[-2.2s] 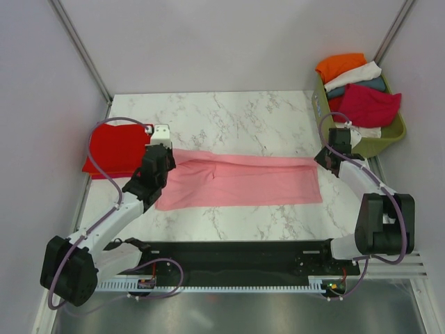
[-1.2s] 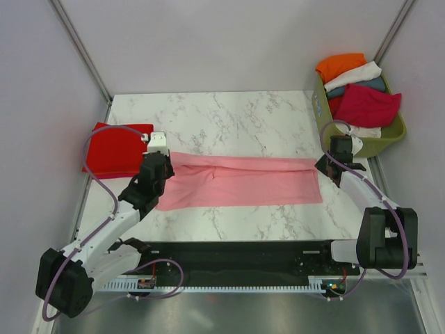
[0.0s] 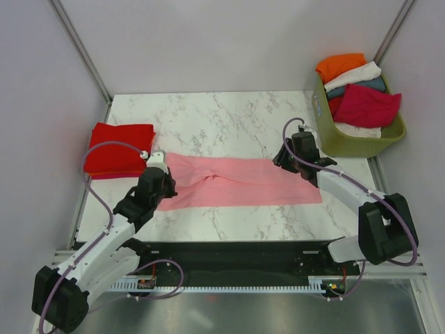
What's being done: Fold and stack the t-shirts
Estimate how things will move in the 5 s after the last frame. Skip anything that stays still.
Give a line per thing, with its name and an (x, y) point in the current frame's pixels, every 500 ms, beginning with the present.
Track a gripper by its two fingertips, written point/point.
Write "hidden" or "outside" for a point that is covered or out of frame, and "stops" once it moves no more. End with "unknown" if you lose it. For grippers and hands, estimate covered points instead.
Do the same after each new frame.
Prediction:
robot's left gripper: (174, 181)/(174, 181) (172, 187)/(180, 186) (167, 175)/(181, 170) (170, 174)/(180, 168) (172, 176)/(182, 171) (176, 173)/(186, 168) (176, 174)/(185, 169) (175, 174)/(183, 168) (171, 166)/(180, 160) (171, 169)/(171, 169) (175, 172)/(175, 172)
robot's right gripper: (274, 160)/(282, 163) (226, 163)/(236, 164) (204, 167)/(214, 167) (202, 177)/(210, 177) (206, 185)/(213, 185) (200, 179)/(207, 178) (204, 182)/(205, 182) (212, 198)/(218, 197) (211, 183)/(217, 181) (237, 170)/(239, 170) (267, 182)/(267, 182)

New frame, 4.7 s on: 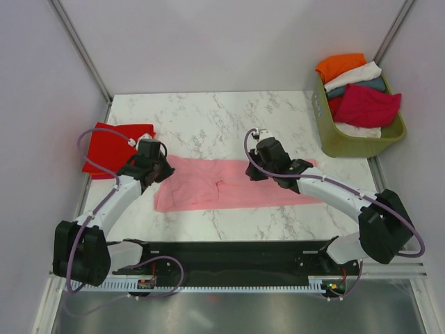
pink t-shirt: (236, 184) (236, 184) (236, 182) (223, 184) (221, 183) (224, 182) (224, 182) (224, 180) (232, 170) (238, 161) (238, 161)
robot's left gripper: (172, 171)/(172, 171) (176, 171)/(176, 171) (178, 167)/(178, 167) (187, 143)/(187, 143) (223, 126)/(223, 126) (220, 118)/(220, 118) (203, 118)/(203, 118) (192, 163)/(192, 163) (193, 179)/(194, 179) (199, 191)/(206, 189) (211, 203)/(218, 202)
robot's right gripper: (247, 172)/(247, 172) (270, 184)/(270, 184) (271, 192)/(271, 192) (245, 208)/(245, 208) (210, 192)/(213, 192) (238, 148)/(244, 150) (239, 140)/(245, 143) (238, 135)/(238, 135) (258, 122)/(258, 122) (261, 125)/(267, 129) (268, 172)/(275, 175)

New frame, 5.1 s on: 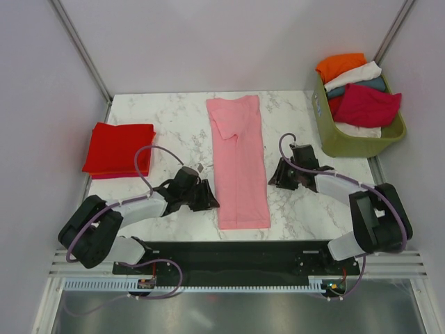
robot's left gripper: (212, 207)/(219, 205) (216, 212)/(221, 211) (216, 217)/(221, 216) (219, 222)/(219, 222) (216, 224)/(216, 224) (214, 225)/(214, 225) (214, 226)/(214, 226) (213, 226)/(213, 226) (212, 227)/(212, 227) (210, 229)/(212, 229) (207, 231)/(211, 230)
robot's right gripper: (269, 183)/(276, 185) (265, 204)/(273, 205) (265, 214)/(272, 214) (269, 220)/(269, 220) (273, 219)/(273, 219) (271, 220)/(277, 221) (261, 204)/(261, 204) (263, 202)/(263, 202) (265, 202)/(268, 202) (263, 209)/(270, 209) (265, 231)/(271, 231)

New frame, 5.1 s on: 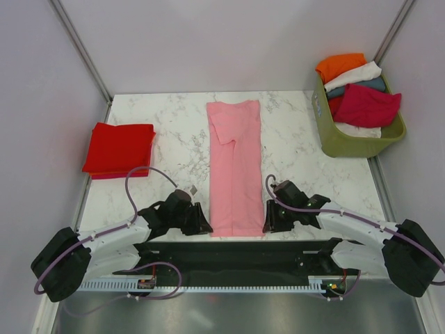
pink t-shirt: (236, 168) (236, 168) (236, 168) (235, 157) (235, 147) (235, 144) stops
robot's left gripper: (207, 231)/(212, 230) (210, 233)/(213, 233) (212, 232)/(212, 232) (214, 197)/(214, 197) (211, 159)/(211, 159) (215, 151)/(215, 151) (214, 149)/(214, 149) (212, 143)/(215, 141) (204, 157)/(214, 150) (207, 174)/(214, 170) (211, 178)/(213, 177)
robot's right gripper: (263, 231)/(270, 231) (261, 232)/(267, 232) (262, 231)/(262, 231) (255, 191)/(255, 191) (258, 159)/(258, 159) (261, 150)/(261, 150) (259, 147)/(259, 147) (255, 141)/(260, 143) (260, 153)/(266, 155) (257, 172)/(260, 172) (259, 178)/(259, 178)

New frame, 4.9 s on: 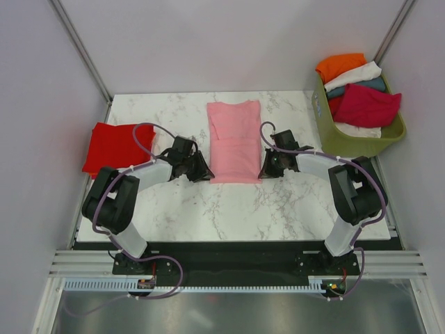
pink t-shirt: (235, 142) (235, 145) (235, 146) (235, 147) (236, 148) (237, 151) (238, 149) (239, 150) (240, 144) stops
robot's left gripper: (210, 178)/(214, 176) (209, 184)/(209, 184) (206, 185)/(213, 182) (206, 187)/(212, 185) (209, 185)/(209, 185) (206, 184)/(206, 184) (206, 173)/(206, 173) (211, 149)/(211, 149) (214, 123)/(214, 123) (212, 123)/(220, 117) (203, 136)/(215, 129)
robot's right gripper: (260, 177)/(260, 177) (260, 180)/(260, 180) (256, 181)/(261, 181) (257, 183)/(260, 184) (258, 184)/(258, 184) (261, 183)/(261, 183) (264, 169)/(264, 169) (267, 150)/(267, 150) (264, 126)/(264, 126) (257, 119)/(270, 128) (259, 120)/(270, 126)

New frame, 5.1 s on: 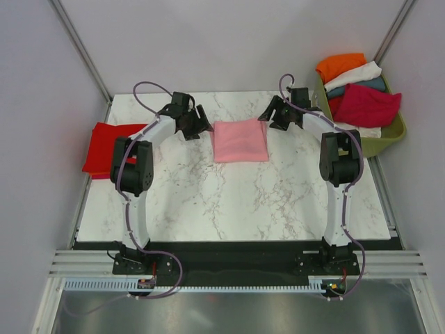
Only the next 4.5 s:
stack of folded red t-shirts: (120, 150) (120, 150) (120, 150) (120, 150) (122, 151) (130, 152) (137, 152) stops
robot's left gripper: (200, 137)/(212, 130) (176, 138)/(188, 136) (159, 154)/(167, 155) (149, 154)/(155, 156) (147, 158)/(147, 158) (164, 157)/(164, 157) (171, 146)/(182, 147) (195, 131)/(213, 127) (206, 138)/(219, 134) (210, 131)/(217, 127)
robot's right gripper: (260, 120)/(270, 126) (260, 124)/(270, 129) (261, 124)/(269, 128) (261, 124)/(269, 129) (261, 125)/(269, 130) (260, 125)/(270, 131) (260, 125)/(269, 130) (257, 124)/(266, 130) (257, 124)/(262, 127) (255, 121)/(261, 125)

